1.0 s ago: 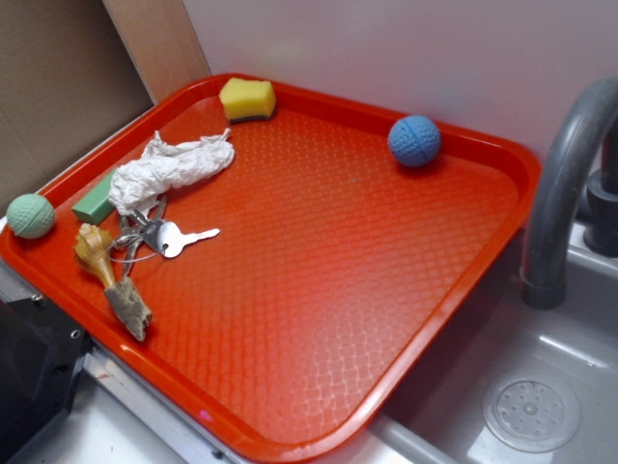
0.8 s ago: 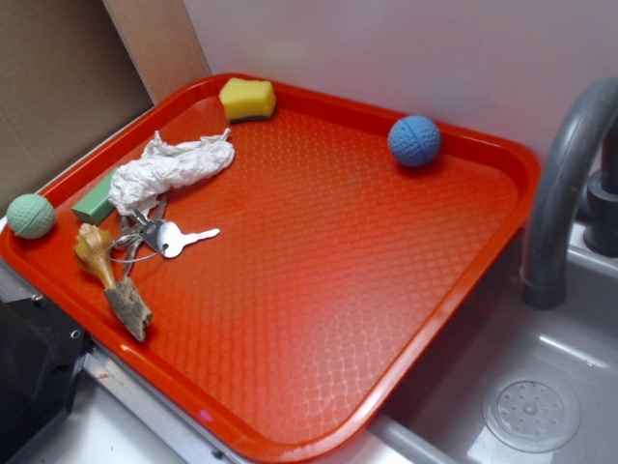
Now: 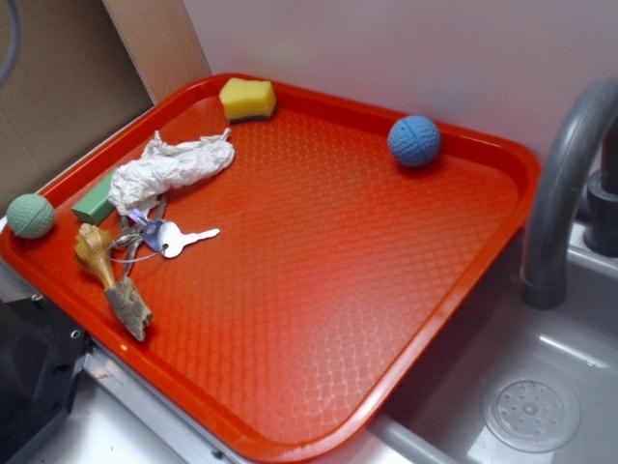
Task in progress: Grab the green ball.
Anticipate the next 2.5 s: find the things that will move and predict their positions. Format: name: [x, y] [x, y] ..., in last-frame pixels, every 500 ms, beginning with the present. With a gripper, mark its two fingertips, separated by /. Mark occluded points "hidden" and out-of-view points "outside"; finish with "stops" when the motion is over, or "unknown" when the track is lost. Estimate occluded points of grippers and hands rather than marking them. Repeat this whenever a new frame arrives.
green ball: [31, 216] [31, 216] [31, 216] [40, 171] [48, 126] [57, 81]
robot's right gripper: outside outside/[7, 213] [5, 199]/[32, 235] [25, 192]/[48, 218] [24, 193]/[41, 215] [54, 100]/[75, 110]

